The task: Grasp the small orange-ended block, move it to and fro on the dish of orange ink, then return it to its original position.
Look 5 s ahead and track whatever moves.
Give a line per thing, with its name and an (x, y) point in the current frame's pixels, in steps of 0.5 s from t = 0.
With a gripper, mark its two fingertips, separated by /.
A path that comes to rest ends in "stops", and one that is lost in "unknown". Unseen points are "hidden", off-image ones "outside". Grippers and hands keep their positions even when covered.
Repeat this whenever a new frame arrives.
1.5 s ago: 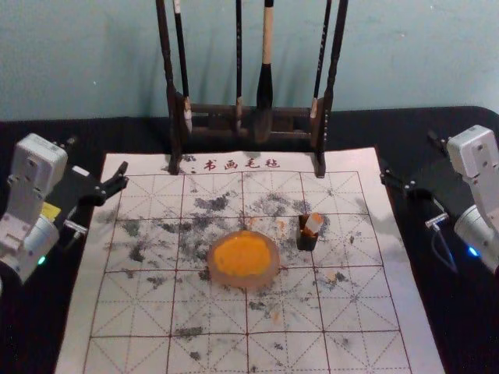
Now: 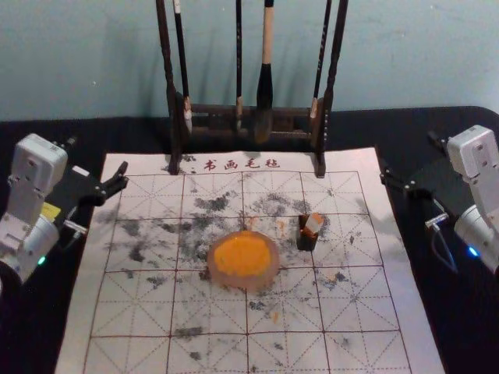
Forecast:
small orange-ended block: (310, 229) (310, 229) (310, 229) (310, 229) (310, 229) (310, 229) (310, 229) (310, 229) (310, 229) (312, 223) (316, 198)
robot's right gripper: (383, 159)/(429, 134) (383, 159)/(428, 134) (354, 200)/(393, 172) (318, 246)/(353, 215) (300, 238)/(335, 208) (291, 233)/(326, 203) (291, 233)/(325, 203) (298, 227)/(317, 209) (307, 221)/(312, 216) (309, 217)/(313, 213) (318, 188)/(323, 184)

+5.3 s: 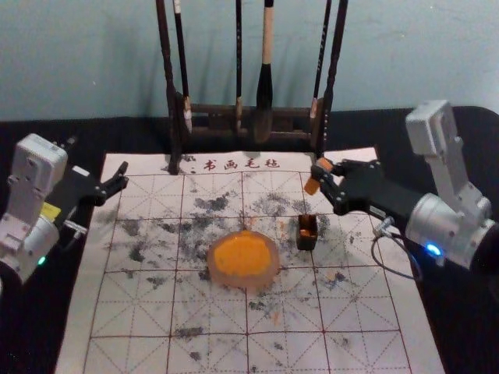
small orange-ended block: (317, 176) (273, 196) (249, 214) (244, 225) (245, 229) (245, 231) (246, 232) (244, 237) (240, 243) (237, 249) (244, 242)
robot's right gripper: (314, 165)/(319, 161) (266, 180)/(270, 175) (240, 206)/(243, 201) (238, 216)/(241, 210) (236, 220)/(238, 214) (235, 219)/(237, 214) (239, 221)/(241, 216) (245, 225)/(248, 219) (243, 235)/(245, 230) (230, 240)/(233, 234) (229, 228)/(232, 223)

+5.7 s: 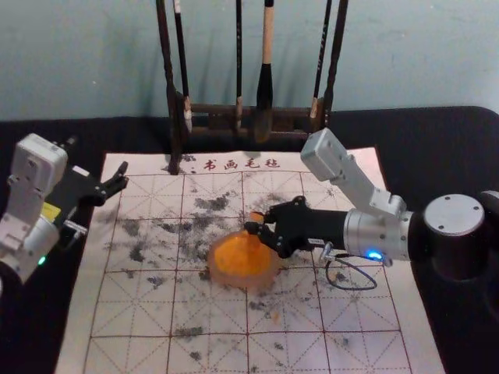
small orange-ended block: (255, 232) (250, 232) (245, 232) (240, 231) (239, 238) (237, 244) (235, 251) (240, 235) (247, 231) (253, 210) (292, 191)
robot's right gripper: (248, 222)/(251, 217) (243, 235)/(246, 230) (229, 236)/(232, 230) (234, 221)/(237, 216) (249, 223)/(252, 218) (245, 236)/(247, 230) (228, 241)/(231, 235) (232, 224)/(235, 218) (241, 220)/(244, 215) (248, 199)/(251, 194) (290, 179)/(294, 174)

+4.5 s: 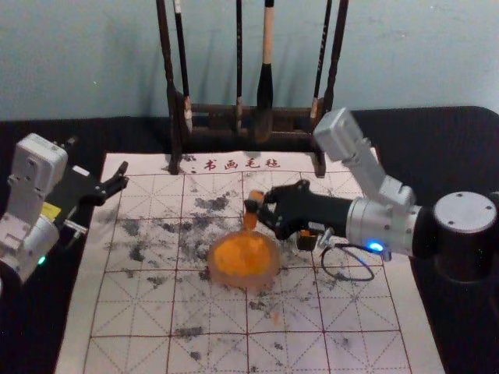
small orange-ended block: (253, 210) (292, 191) (319, 212) (318, 215) (316, 214) (313, 218) (310, 223) (310, 225) (310, 226) (310, 229) (310, 231)
robot's right gripper: (248, 199)/(251, 194) (290, 179)/(294, 174) (317, 200)/(321, 196) (314, 202)/(319, 199) (313, 200)/(318, 196) (310, 206)/(314, 203) (305, 212)/(310, 208) (305, 214)/(309, 210) (300, 216)/(312, 207) (291, 222)/(319, 200) (308, 170)/(349, 145)

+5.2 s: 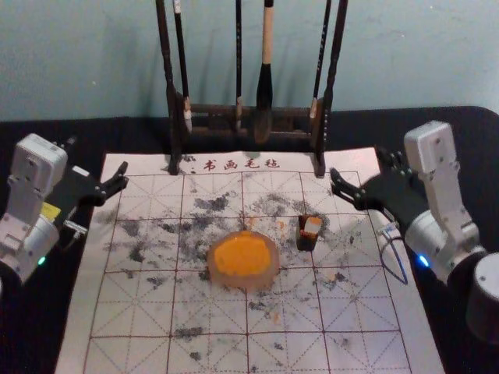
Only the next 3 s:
robot's right gripper: (335, 169)/(380, 148) (341, 186)/(386, 166) stops

